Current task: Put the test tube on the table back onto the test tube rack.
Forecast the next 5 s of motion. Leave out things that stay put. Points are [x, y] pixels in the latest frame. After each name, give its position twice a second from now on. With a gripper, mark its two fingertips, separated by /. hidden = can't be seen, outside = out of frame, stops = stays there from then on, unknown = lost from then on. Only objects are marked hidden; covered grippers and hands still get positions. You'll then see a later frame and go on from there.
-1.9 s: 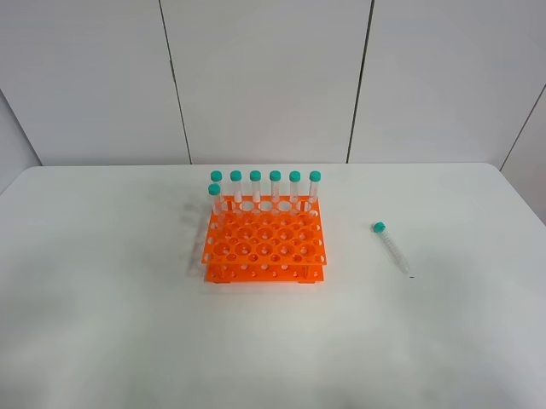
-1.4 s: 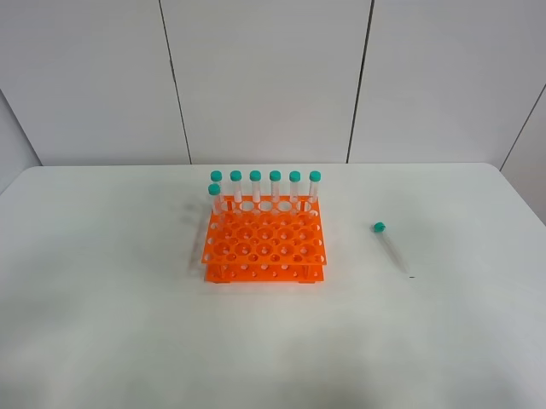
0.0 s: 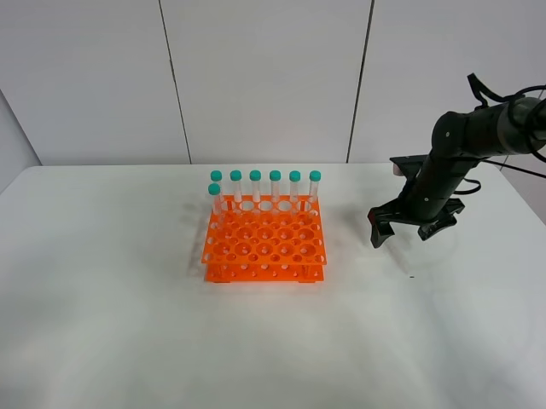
clear test tube with green cap: [392, 248] [392, 248] [392, 248] [393, 247] [402, 237] [433, 221] [423, 211] [370, 208] [337, 218] [330, 211] [326, 215]
left gripper: outside outside outside outside outside outside outside outside [31, 154]/[36, 157] [235, 135]/[230, 140] [312, 153]/[304, 156]
right gripper: [375, 247]/[423, 239] [373, 259]/[420, 253] [373, 259]/[420, 253] [381, 260]/[417, 255] [401, 251]/[411, 248] [428, 236]/[429, 232] [418, 228]/[415, 223] [369, 228]/[367, 221] [338, 240]/[335, 233] [329, 233]/[328, 225] [325, 238]/[324, 229]

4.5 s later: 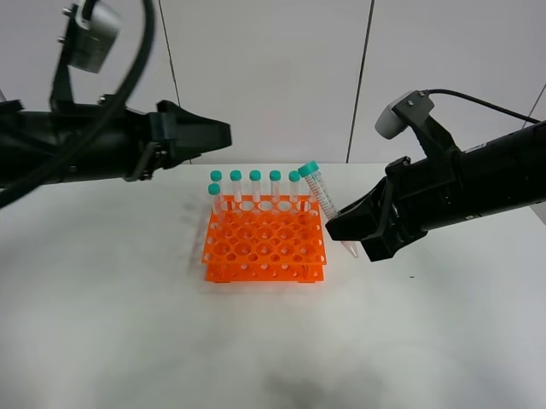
clear test tube with green cap: [330, 210] [326, 215] [318, 212] [312, 210] stops
left gripper: [231, 135]/[227, 139] [312, 153]/[304, 155] [321, 160]/[312, 162] [327, 165]/[316, 166] [320, 165]/[312, 166] [312, 166]/[308, 166] stops
right gripper: [329, 233]/[328, 225] [326, 238]/[324, 229] [316, 235]/[315, 226] [310, 233]/[309, 224] [307, 231]/[307, 222] [303, 234]/[311, 220] [297, 240]/[333, 211] [361, 203]/[395, 191] [420, 188]/[471, 182] [446, 204]/[511, 198] [483, 285]/[533, 283]

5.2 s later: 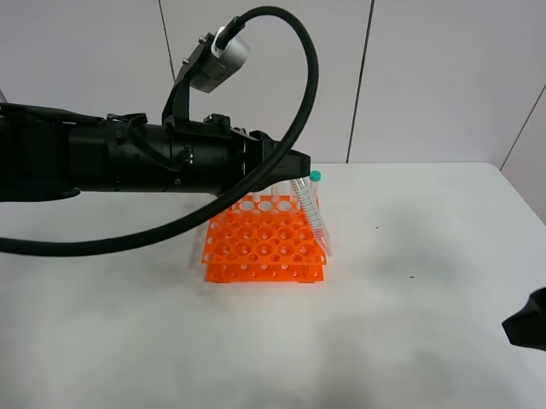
clear test tube with green cap: [309, 209] [309, 209] [309, 209] [302, 172] [268, 160] [235, 148] [221, 151] [230, 172] [234, 188] [234, 198] [237, 206]
left gripper: [310, 165]/[306, 165] [310, 165]/[306, 165] [310, 165]/[306, 165] [297, 122]/[294, 123] [268, 117]/[264, 116] [239, 112]/[233, 109] [228, 119]/[222, 116] [237, 140]/[231, 137] [242, 157]/[236, 154] [243, 168]/[237, 165] [245, 178]/[238, 174]

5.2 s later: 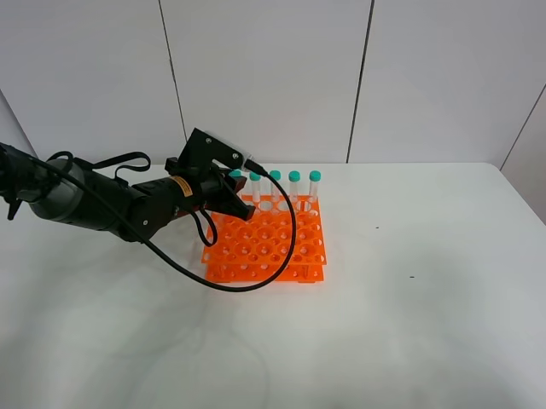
left gripper: [246, 181]/[239, 177] [247, 191]/[240, 187] [247, 190]/[240, 186] [247, 191]/[241, 186] [247, 193]/[240, 188] [250, 193]/[237, 185] [246, 161]/[226, 151] [220, 120]/[191, 114] [200, 151]/[162, 142] [143, 181]/[101, 178] [98, 210]/[51, 212]

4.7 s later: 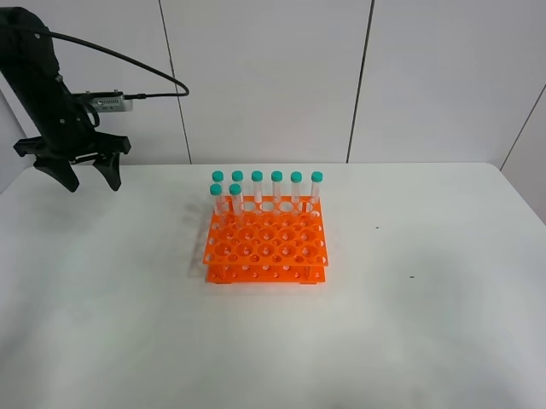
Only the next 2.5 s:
left gripper: [116, 190]/[73, 191] [85, 226]/[38, 227] [17, 322]/[0, 324] outside outside outside

